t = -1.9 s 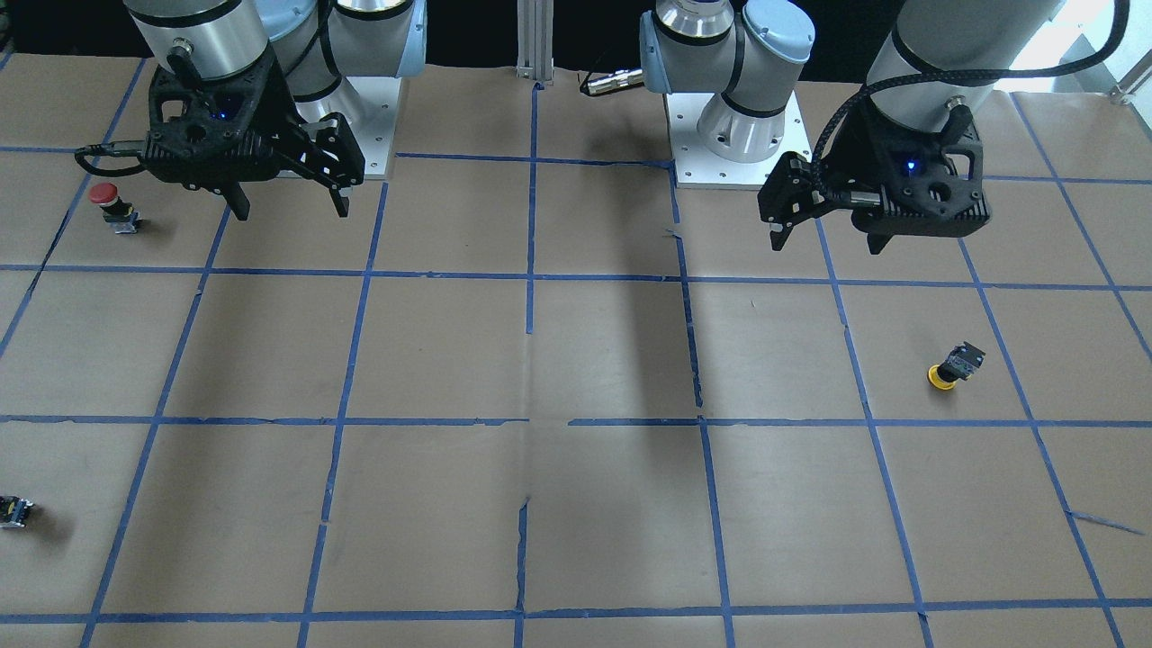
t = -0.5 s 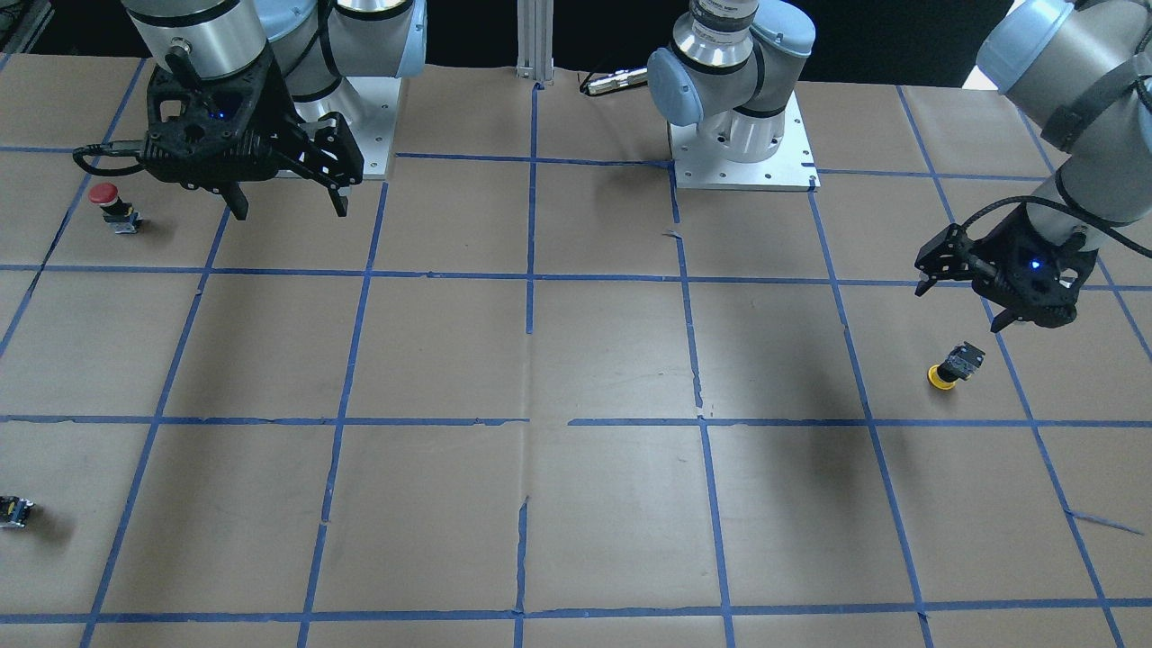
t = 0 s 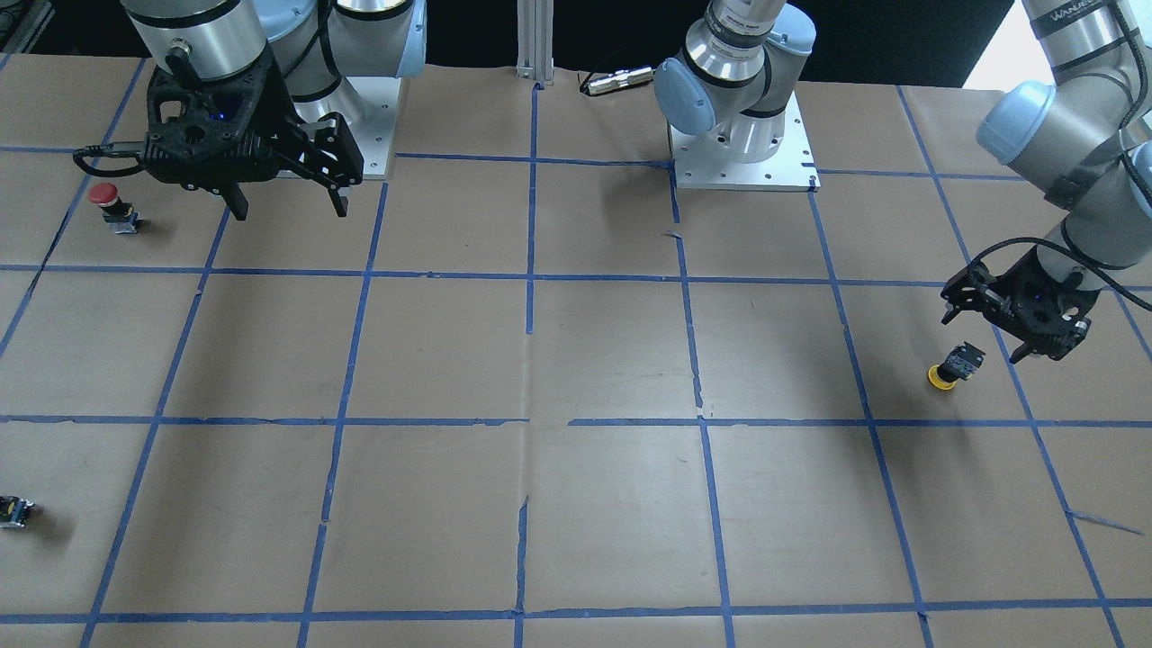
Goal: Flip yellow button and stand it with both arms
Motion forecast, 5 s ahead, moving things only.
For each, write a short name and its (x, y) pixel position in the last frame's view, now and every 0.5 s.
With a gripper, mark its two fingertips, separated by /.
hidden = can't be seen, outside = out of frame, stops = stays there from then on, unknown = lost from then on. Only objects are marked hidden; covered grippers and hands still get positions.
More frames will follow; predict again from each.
yellow push button: (956, 367) (956, 367) (956, 367) (956, 367) (947, 366) (919, 359) (793, 311) (667, 263) (573, 218) (536, 177) (499, 137)
robot's left gripper: (1007, 358)/(945, 322) (991, 365)/(934, 328) (994, 377)/(936, 342) (984, 377)/(937, 347) (977, 374)/(952, 359) (945, 368)/(918, 350) (819, 343)/(795, 323) (677, 277)/(656, 254) (573, 205)/(558, 177) (524, 145)/(515, 111) (510, 134)/(500, 99)
robot's right gripper: (339, 210)/(248, 213) (339, 211)/(249, 213) (339, 211)/(249, 214) (339, 211)/(249, 214) (339, 211)/(249, 214) (339, 212)/(249, 214) (339, 212)/(248, 214) (338, 212)/(248, 214) (337, 216)/(248, 220) (355, 205)/(291, 222) (392, 140)/(371, 172)

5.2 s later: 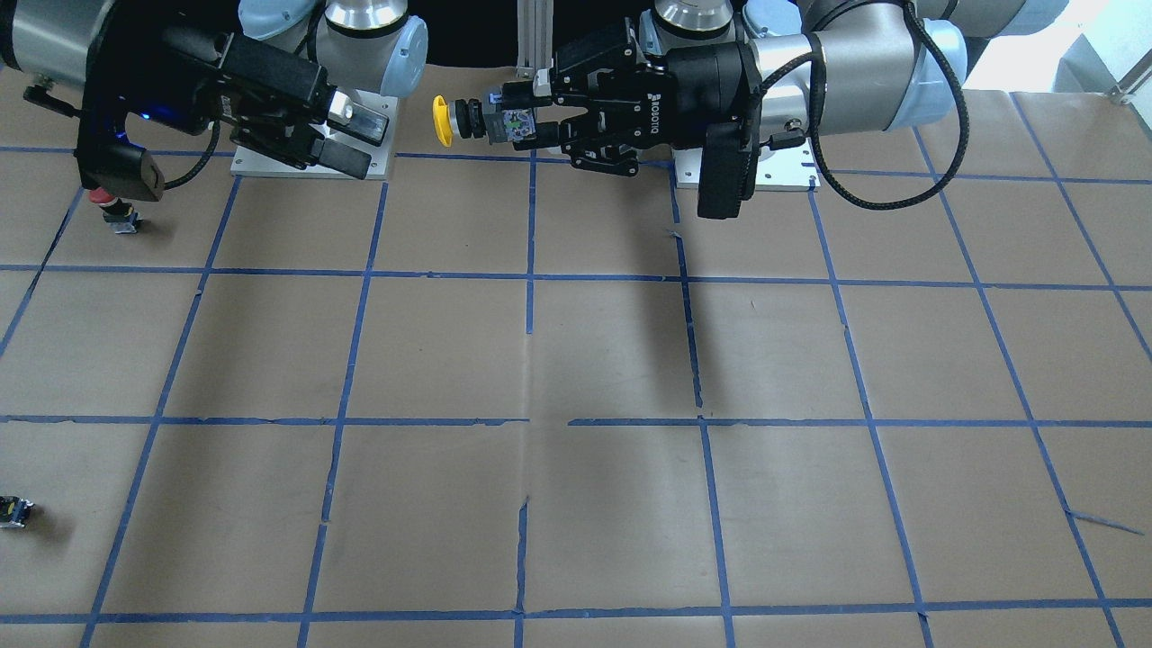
yellow push button: (486, 122) (483, 116) (481, 115) (481, 115) (480, 115) (475, 117) (439, 133) (396, 149) (328, 166) (259, 183) (196, 202)
robot's left gripper: (509, 133)/(500, 98) (506, 126)/(498, 90) (505, 128)/(497, 92) (505, 130)/(497, 94) (503, 129)/(495, 93) (502, 126)/(494, 91) (519, 142)/(502, 65) (548, 160)/(528, 83) (628, 246)/(587, 192) (729, 276)/(664, 249) (818, 258)/(741, 249)
robot's right gripper: (383, 121)/(372, 152) (408, 84)/(398, 108) (423, 102)/(419, 116) (447, 102)/(439, 114) (462, 105)/(453, 115) (466, 108)/(460, 114) (462, 108)/(456, 114) (382, 149)/(371, 155) (310, 152)/(282, 166) (245, 175)/(211, 194) (212, 194)/(188, 215)

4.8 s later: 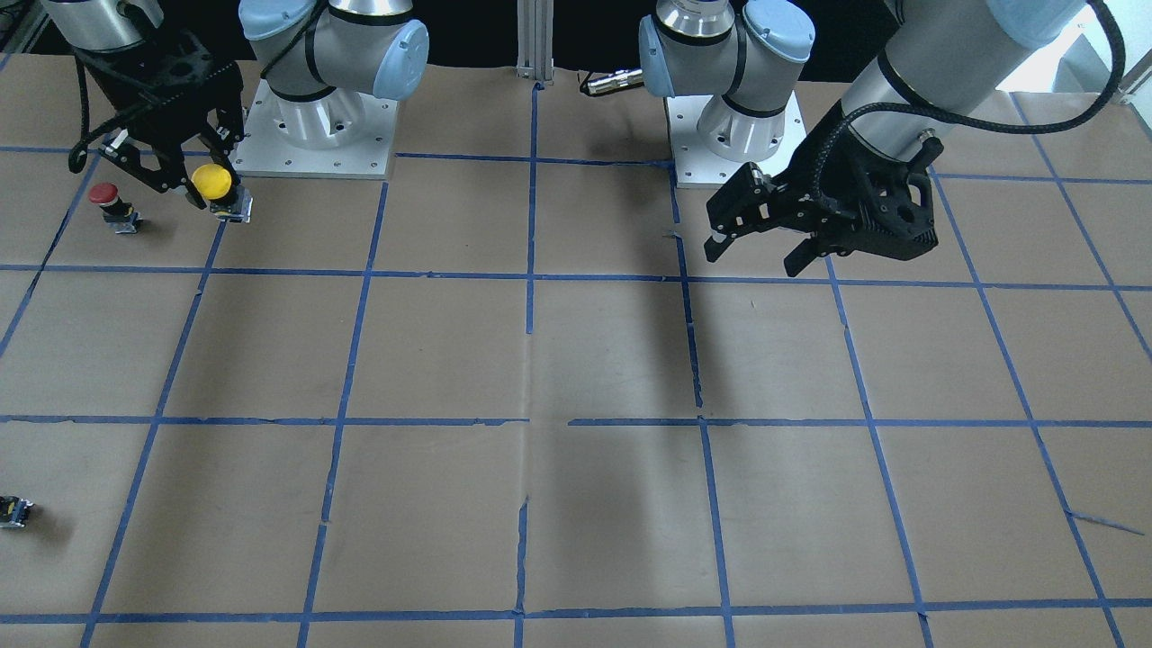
yellow push button: (221, 193) (165, 214) (109, 236) (69, 261) (69, 293) (70, 322) stops
robot's left gripper: (781, 270)/(709, 255) (839, 245)/(758, 238) (817, 236)/(726, 226) (824, 233)/(734, 221) (846, 225)/(759, 216) (851, 223)/(762, 214) (855, 221)/(765, 214) (852, 215)/(761, 206) (852, 216)/(761, 206) (852, 216)/(761, 206) (840, 198)/(749, 186)
robot's right gripper: (231, 186)/(202, 206) (169, 197)/(150, 220) (98, 217)/(87, 240) (63, 259)/(59, 279) (53, 300)/(54, 318) (64, 311)/(67, 327) (67, 310)/(70, 330) (3, 290)/(2, 332) outside (19, 236)/outside (202, 211)/(124, 281)

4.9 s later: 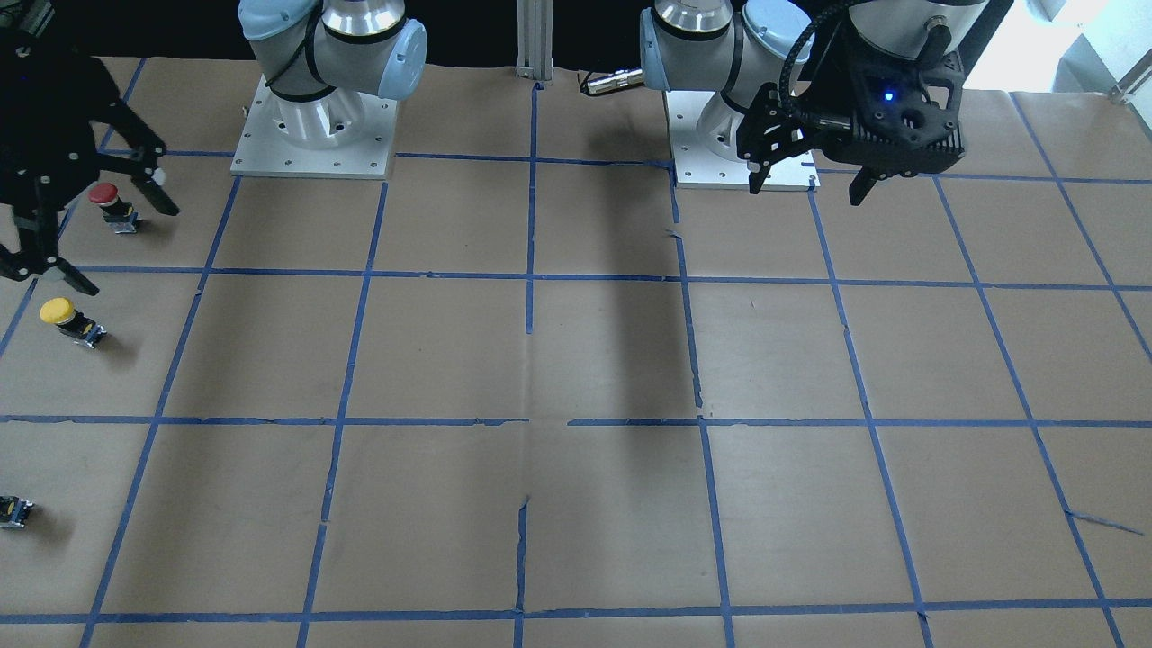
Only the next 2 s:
robot's right gripper: (169, 216)/(93, 287) (300, 194)/(210, 243) (326, 200)/(227, 214) (349, 208)/(258, 198) (355, 208)/(265, 196)

